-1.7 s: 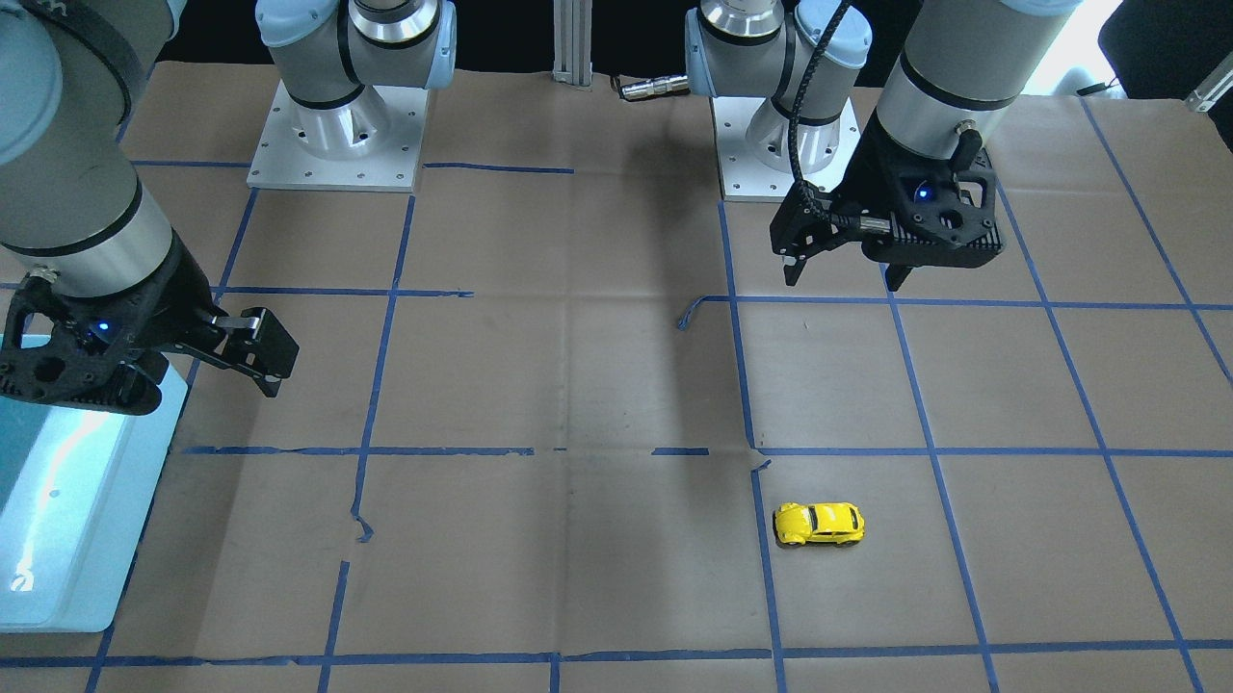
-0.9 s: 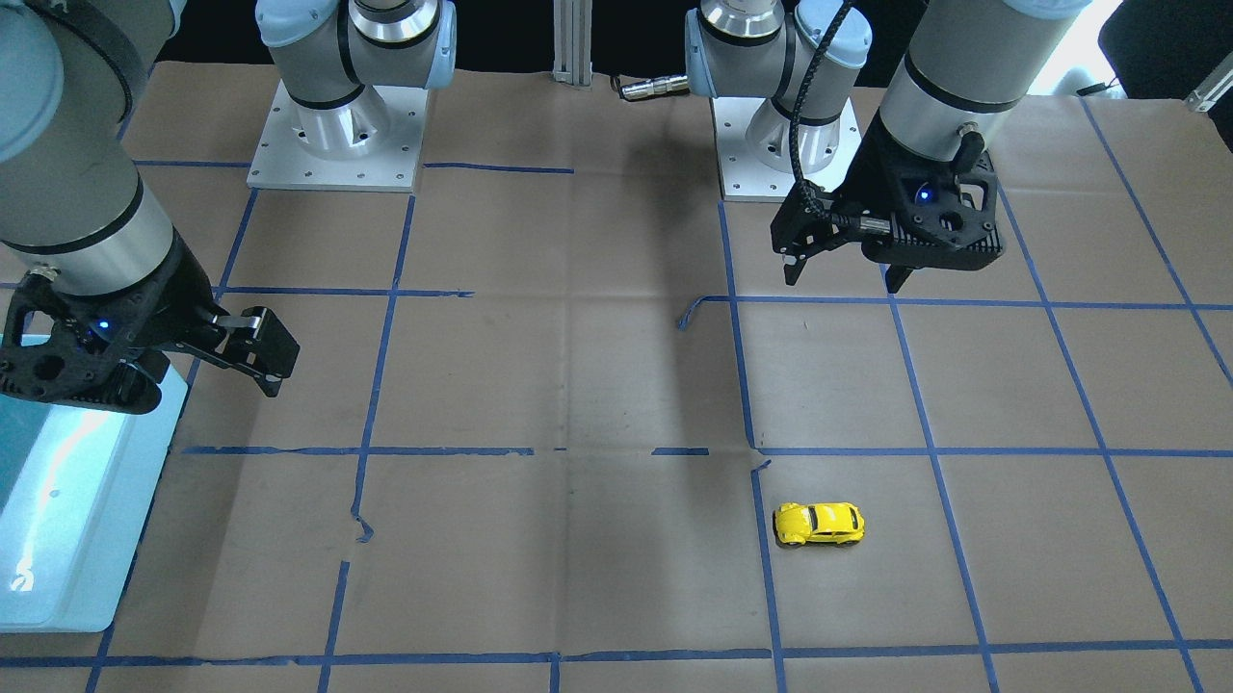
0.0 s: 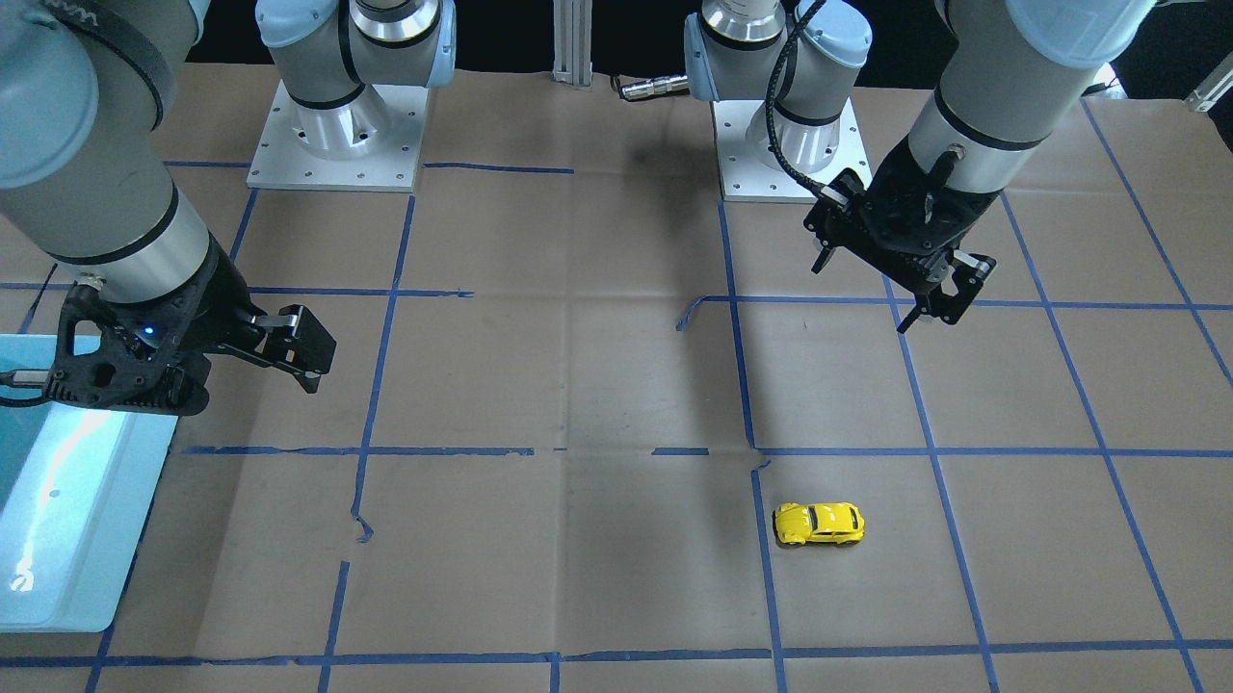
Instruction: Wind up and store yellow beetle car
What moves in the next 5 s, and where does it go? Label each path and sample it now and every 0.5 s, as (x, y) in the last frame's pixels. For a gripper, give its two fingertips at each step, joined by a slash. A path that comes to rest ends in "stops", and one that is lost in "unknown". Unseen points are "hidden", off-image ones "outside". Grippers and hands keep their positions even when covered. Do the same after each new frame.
yellow beetle toy car: (819, 524) (819, 524) (819, 524) (819, 524) (817, 523) (813, 522) (809, 520) (805, 519) (799, 519) stops
robot's left gripper: (897, 326)/(821, 271) (883, 389)/(844, 314) (860, 484)/(845, 407) (858, 538)/(849, 463) (843, 555)/(837, 482) (829, 546)/(825, 490) (831, 535)/(829, 501) (797, 533)/(797, 499) (788, 535)/(789, 501) (790, 534)/(792, 500) (800, 534)/(801, 500)
robot's right gripper: (311, 382)/(210, 375) (303, 382)/(201, 375) (301, 383)/(198, 375) (298, 378)/(194, 371) (296, 355)/(192, 348) (306, 300)/(204, 294) (309, 292)/(209, 286) (308, 298)/(208, 291) stops

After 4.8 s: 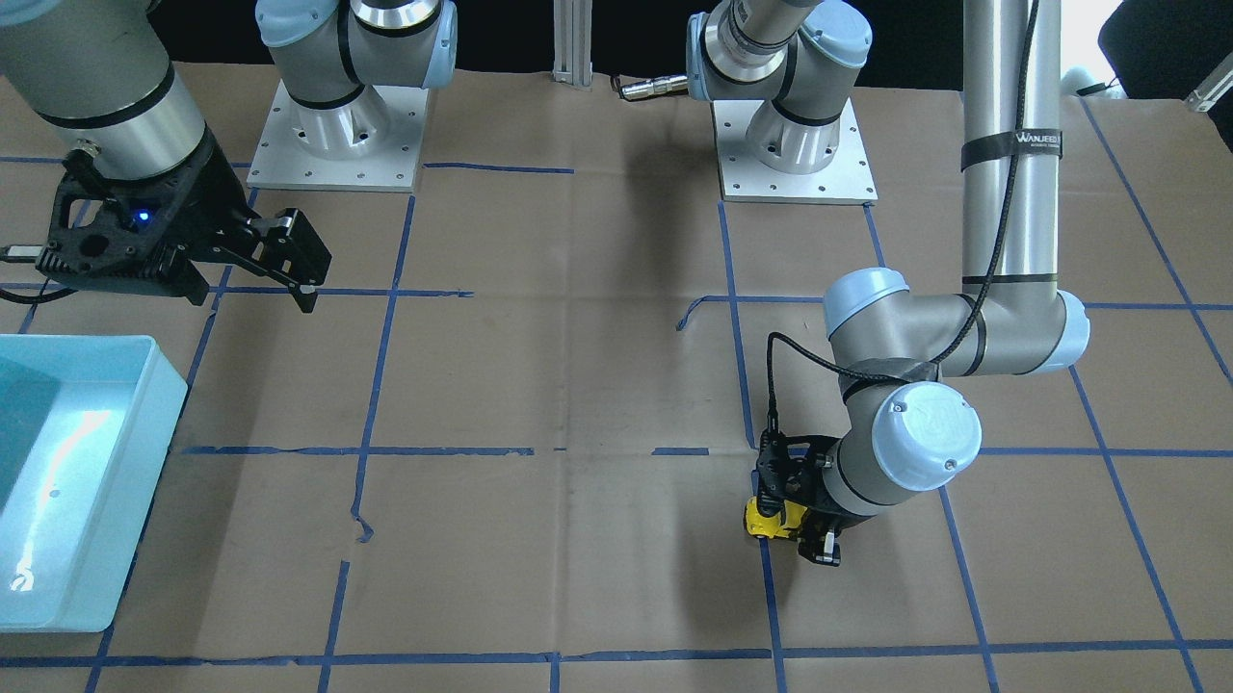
yellow beetle toy car: (790, 518) (804, 520) (819, 522) (834, 523) (846, 524) (853, 527) (861, 529) (868, 531) (874, 531) (880, 531) (885, 530)
robot's left gripper: (796, 534)/(797, 500) (811, 535)/(811, 502) (826, 536)/(824, 503) (834, 537)/(832, 503) (858, 538)/(855, 504) (869, 541)/(865, 507) (875, 545)/(870, 511) (879, 547)/(874, 512) (890, 545)/(885, 511) stops

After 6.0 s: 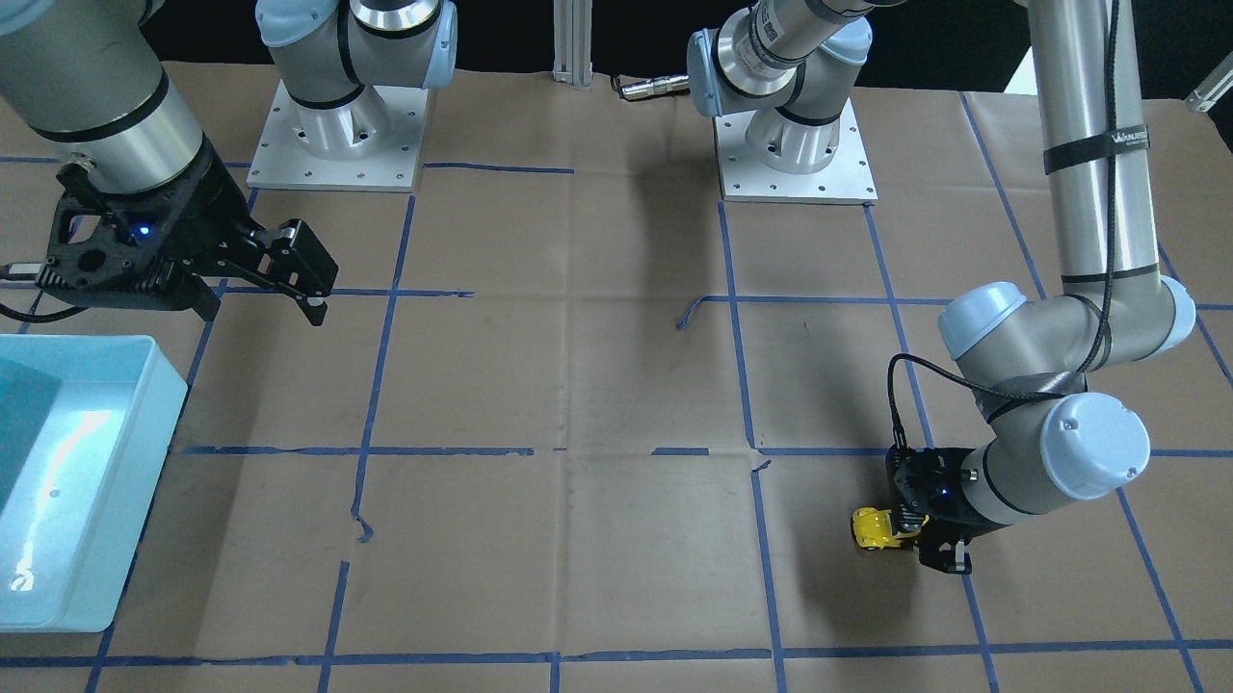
yellow beetle toy car: (896, 527) (901, 527) (907, 527) (912, 527) (921, 527) (929, 527) (932, 526) (935, 524) (938, 524) stops
robot's left gripper: (906, 543)/(901, 509) (915, 541)/(910, 507) (920, 541)/(915, 508) (922, 542)/(916, 508) (925, 544)/(920, 510) (938, 540)/(932, 506) (942, 538)/(935, 505) (944, 538)/(938, 504) (947, 539)/(941, 505) (948, 540)/(943, 506) (958, 538)/(952, 505)
robot's right gripper: (318, 318)/(220, 313) (323, 316)/(225, 312) (334, 314)/(238, 312) (340, 314)/(244, 313) (342, 314)/(245, 312) stops

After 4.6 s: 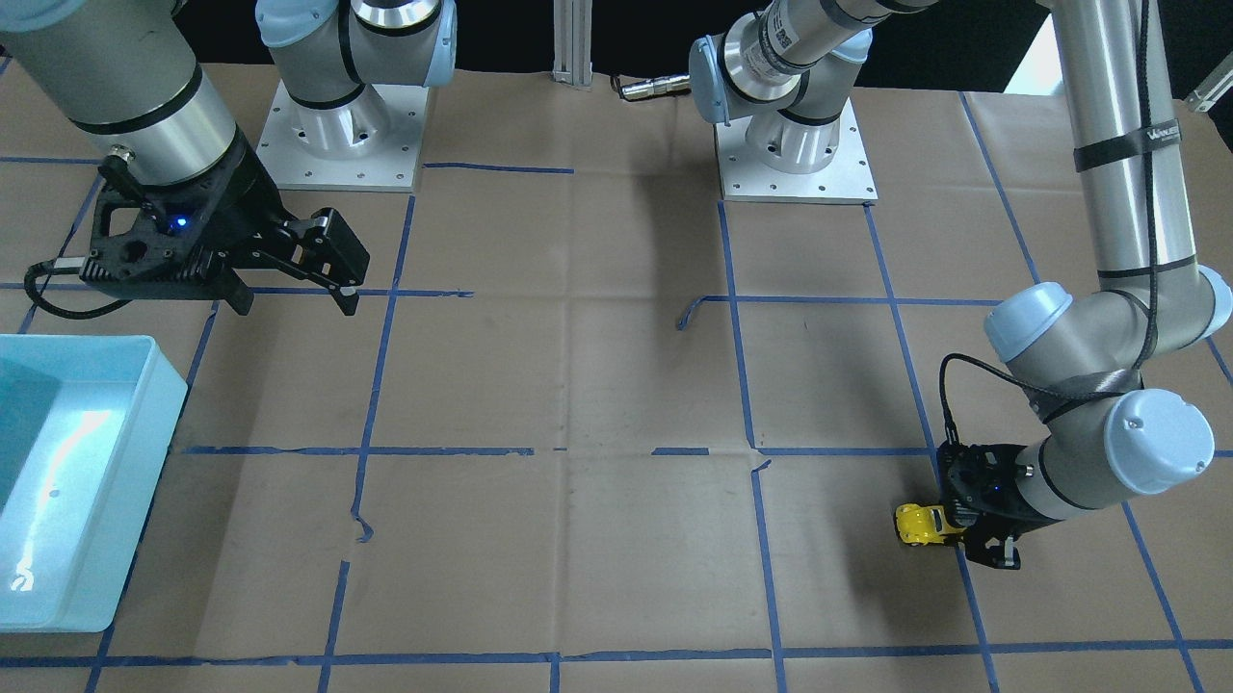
yellow beetle toy car: (940, 524) (947, 521) (954, 519) (846, 515) (694, 512) (568, 510) (474, 510) (380, 510) (370, 510) stops
robot's left gripper: (948, 540)/(943, 506) (960, 537)/(954, 504) (964, 535)/(959, 502) (980, 551)/(965, 480) (958, 516)/(918, 441) (914, 430)/(831, 379) (921, 347)/(824, 318) (921, 321)/(824, 298) (919, 315)/(822, 295) stops
robot's right gripper: (350, 308)/(254, 307) (350, 309)/(254, 308) (348, 313)/(252, 312) (348, 313)/(252, 311) (348, 315)/(252, 313) (346, 317)/(250, 315) (343, 318)/(247, 316) (339, 324)/(245, 322) (339, 357)/(244, 387) (334, 385)/(271, 454) (339, 406)/(317, 484)

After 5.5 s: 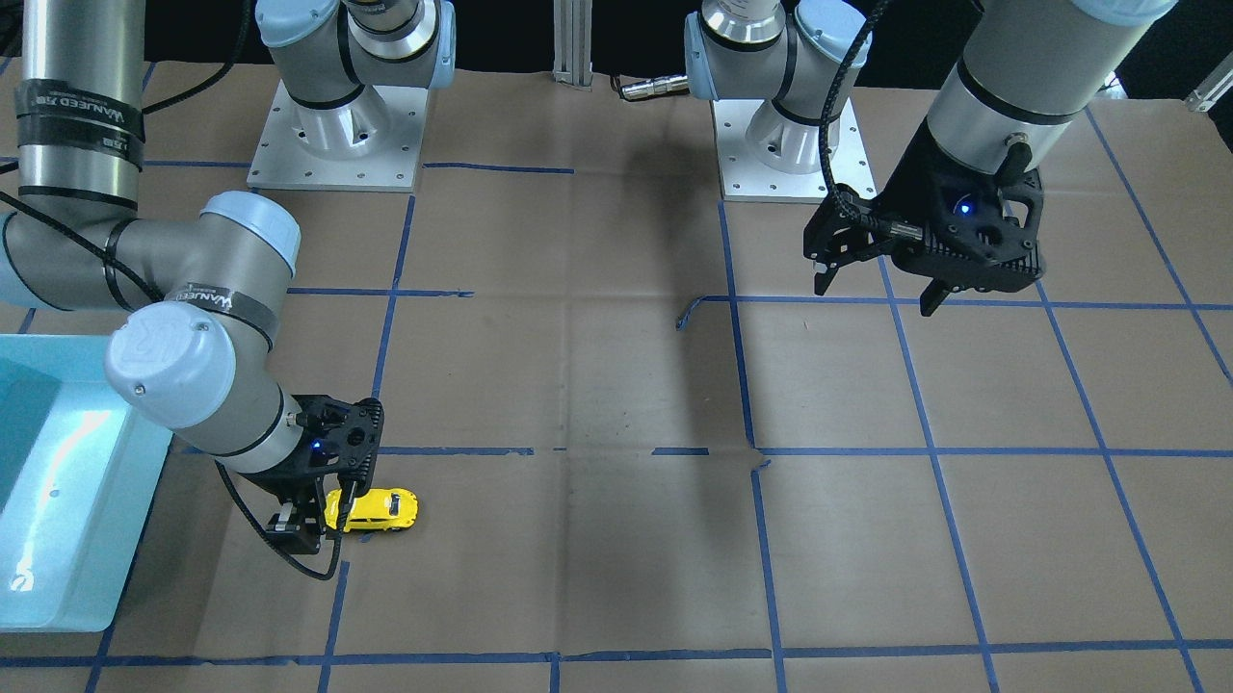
yellow beetle toy car: (370, 510) (371, 507) (373, 504) (368, 511) (272, 501) (165, 486) (85, 468) (24, 448) (15, 446) (40, 455) (65, 464)
robot's right gripper: (348, 453)/(331, 528) (368, 457)/(353, 528) (374, 458)/(360, 523) (367, 490)/(358, 523) (315, 490)/(300, 528) (210, 464)/(175, 498) (78, 450)/(27, 468) (3, 441)/outside (22, 459)/outside (79, 456)/(42, 454) (92, 451)/(22, 447)

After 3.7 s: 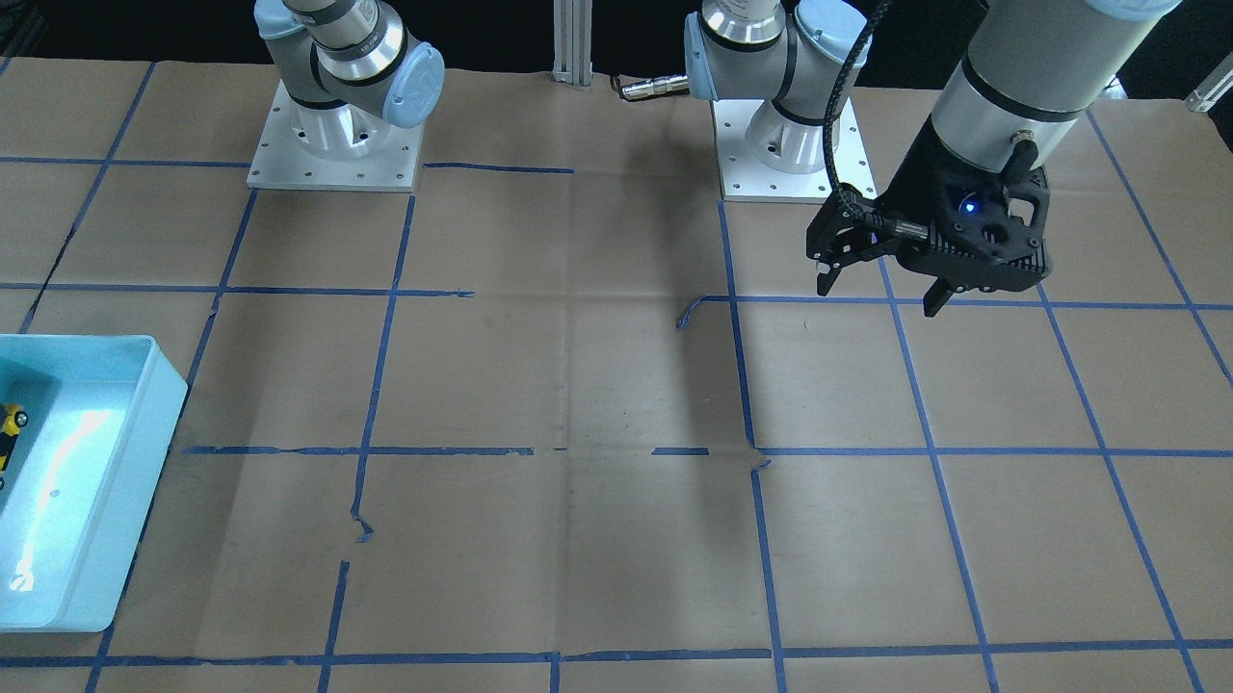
yellow beetle toy car: (0, 441) (25, 450) (50, 458) (71, 466) stops
robot's right gripper: (2, 446)/outside (47, 460)/(8, 459) (87, 454)/(43, 452) (82, 450)/(3, 446) (52, 426)/outside (183, 369)/(90, 352) (284, 317)/(193, 299) (297, 301)/(206, 283) (302, 309)/(210, 292) (305, 319)/(215, 301) (303, 338)/(213, 321)

